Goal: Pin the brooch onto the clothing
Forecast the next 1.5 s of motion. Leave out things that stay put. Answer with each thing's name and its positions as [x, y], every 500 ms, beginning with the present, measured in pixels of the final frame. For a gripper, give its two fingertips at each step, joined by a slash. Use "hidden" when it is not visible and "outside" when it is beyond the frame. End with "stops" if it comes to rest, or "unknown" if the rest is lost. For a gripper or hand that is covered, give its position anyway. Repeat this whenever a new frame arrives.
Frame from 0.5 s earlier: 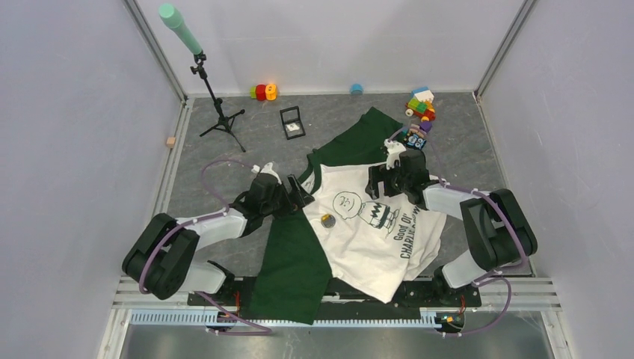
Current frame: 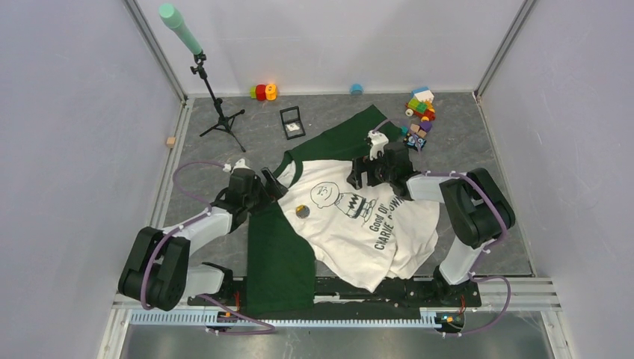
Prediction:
robot's left gripper: [266, 202]/[285, 189] [257, 198]/[279, 188] [238, 149]/[265, 143] [219, 159]/[249, 157]
robot's right gripper: [349, 179]/[369, 171] [345, 170]/[365, 161] [400, 128]/[431, 122] [430, 165]/[463, 167]

